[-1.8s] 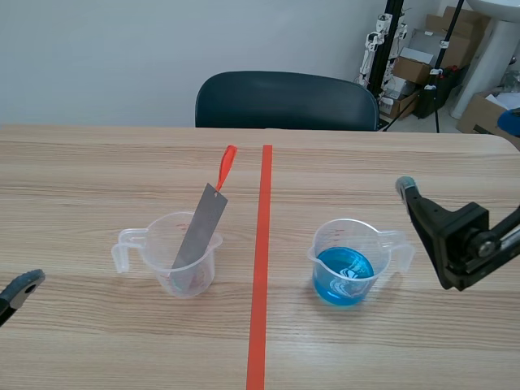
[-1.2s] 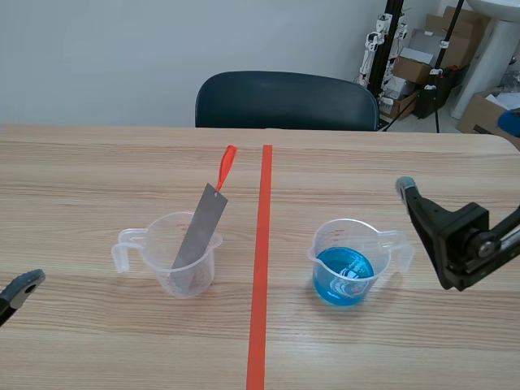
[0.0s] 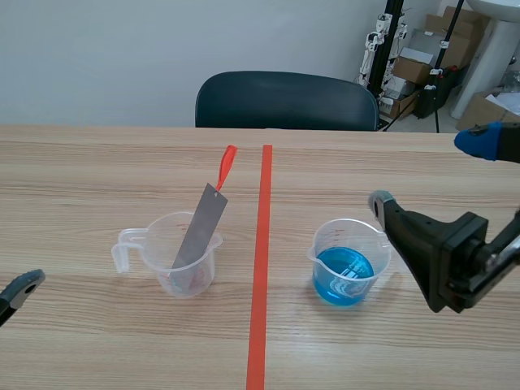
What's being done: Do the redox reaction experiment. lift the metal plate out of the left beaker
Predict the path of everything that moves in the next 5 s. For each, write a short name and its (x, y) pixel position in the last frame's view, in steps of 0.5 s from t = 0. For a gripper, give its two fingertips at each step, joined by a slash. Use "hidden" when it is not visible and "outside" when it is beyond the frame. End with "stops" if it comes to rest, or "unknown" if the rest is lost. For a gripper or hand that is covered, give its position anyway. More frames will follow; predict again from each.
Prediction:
robot's left gripper: outside/(28, 269) outside/(30, 271) outside/(32, 274) outside/(44, 280) outside/(53, 317) outside/(59, 379) outside outside outside (10, 338)/outside outside/(68, 379)
robot's right gripper: (388, 196)/(470, 143) (360, 213)/(427, 168) (323, 180)/(384, 157) (284, 175)/(339, 166) (245, 181)/(303, 178) (236, 177)/(292, 182) (203, 183)/(264, 189) (190, 184)/(253, 187) (189, 195)/(251, 196) (201, 203)/(242, 203) (216, 199)/(232, 199)

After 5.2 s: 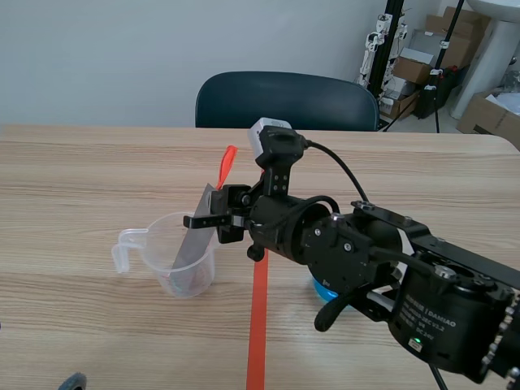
metal plate with red ribbon: (198, 236) (193, 235) (183, 217) (182, 219) (178, 225) (173, 216) (154, 180) (162, 138) (162, 118) (151, 134) (149, 139)
robot's right gripper: (218, 200)/(225, 200) (213, 201)/(214, 201) (190, 189)/(191, 189) (183, 195)/(184, 194) (178, 199)/(179, 198) (174, 193)/(175, 193) (151, 157)/(152, 157) (166, 95)/(168, 94) (167, 61)/(168, 60) (148, 90)/(150, 90) (148, 89)/(149, 88)

